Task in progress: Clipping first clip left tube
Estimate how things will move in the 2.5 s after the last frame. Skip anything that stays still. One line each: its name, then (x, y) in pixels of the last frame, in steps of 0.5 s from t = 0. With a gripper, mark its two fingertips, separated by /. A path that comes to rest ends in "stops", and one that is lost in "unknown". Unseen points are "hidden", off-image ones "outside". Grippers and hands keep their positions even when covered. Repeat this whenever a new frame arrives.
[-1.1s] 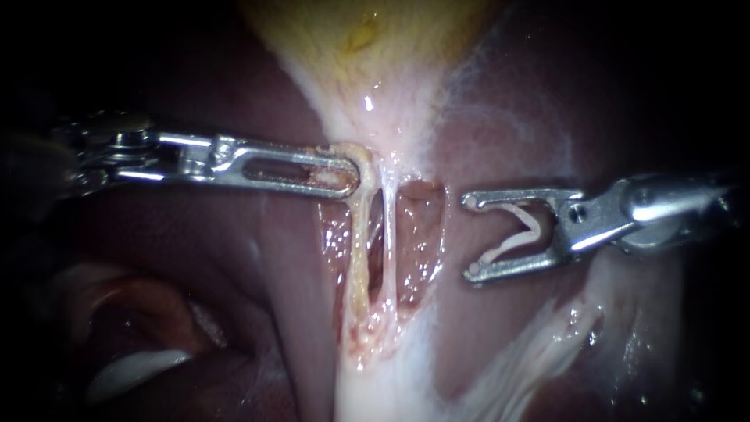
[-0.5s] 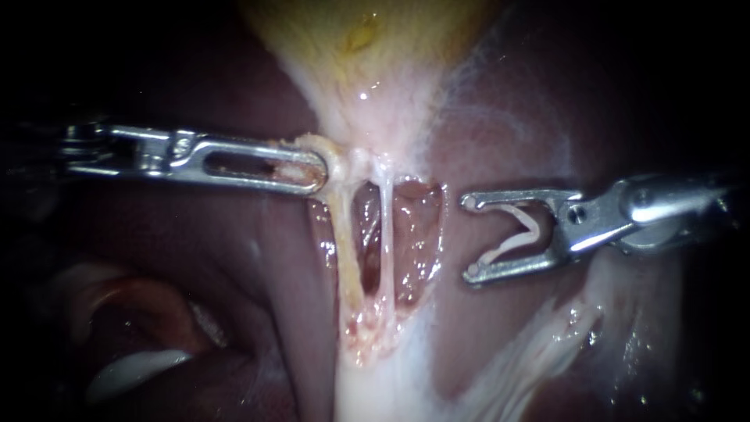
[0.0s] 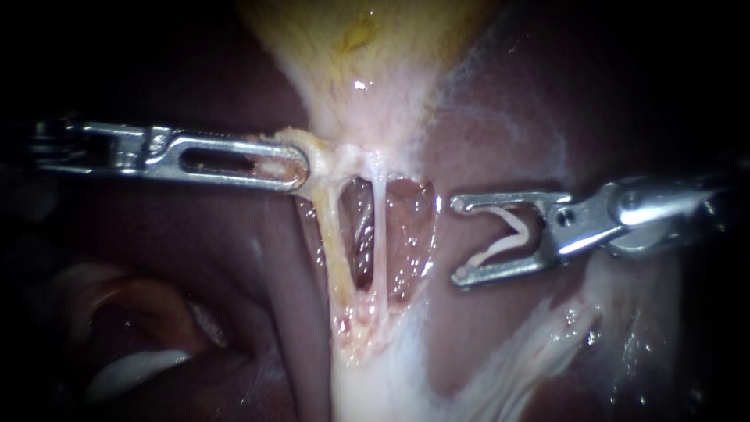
white surgical clip: (498, 236) (427, 264) (375, 287) (346, 304) (326, 310) (319, 308)
left gripper: (309, 170)/(307, 163) (308, 170)/(306, 163) (310, 171)/(312, 161) (312, 171)/(316, 159) stops
right gripper: (450, 204)/(452, 279) (383, 231)/(382, 305) (336, 255)/(331, 325) (304, 275)/(301, 343) (281, 289)/(285, 347) (279, 305)/(279, 321)

